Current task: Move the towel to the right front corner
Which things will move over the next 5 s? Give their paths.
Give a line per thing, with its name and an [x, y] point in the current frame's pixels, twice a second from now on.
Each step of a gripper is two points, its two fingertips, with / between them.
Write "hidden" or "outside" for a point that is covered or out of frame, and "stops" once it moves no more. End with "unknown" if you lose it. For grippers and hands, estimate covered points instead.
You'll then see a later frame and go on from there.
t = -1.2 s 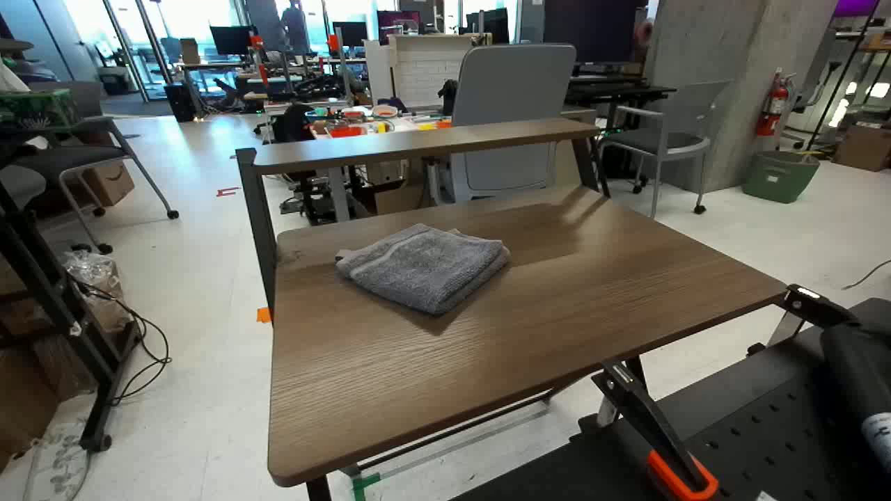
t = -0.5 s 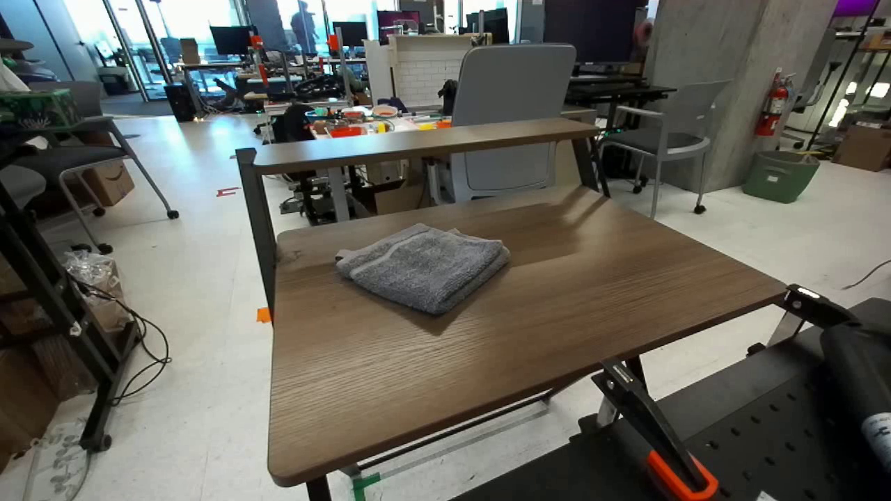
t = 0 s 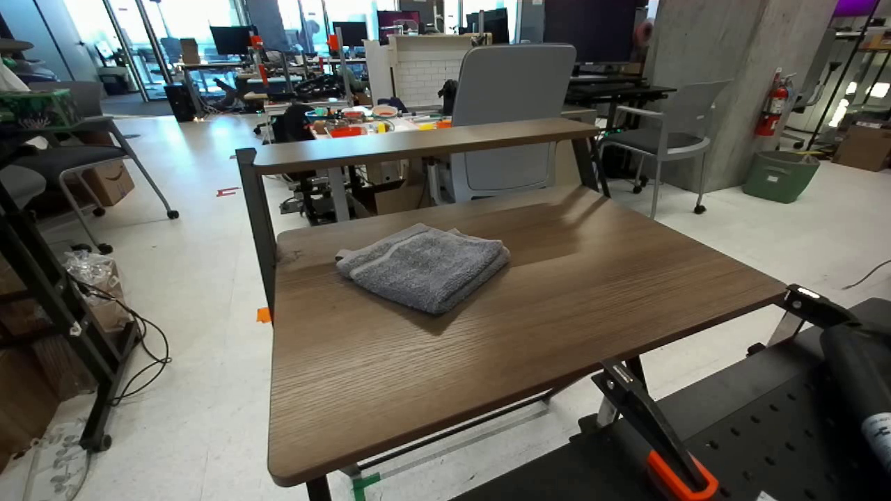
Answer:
gripper: outside outside outside outside outside outside outside outside outside [778, 37]/[662, 48] [596, 136]/[502, 145]

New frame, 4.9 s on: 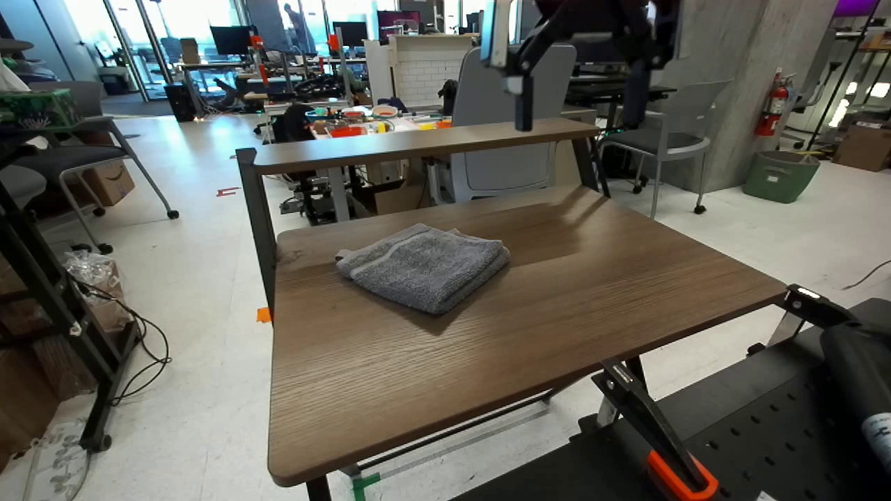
gray folded towel: [425, 266] [425, 266] [425, 266] [425, 266] [426, 265] [439, 263] [451, 261] [484, 258] [560, 259] [628, 264] [661, 266]
gripper: [632, 120]/[532, 128] [525, 168]/[443, 177] [477, 215]/[406, 224] [473, 240]/[406, 247] [474, 254]/[410, 260] [473, 261]/[413, 267] [481, 261]/[421, 266] [522, 265]/[464, 265] [596, 271]/[534, 266] [680, 276]/[611, 269] [700, 264]/[628, 255]

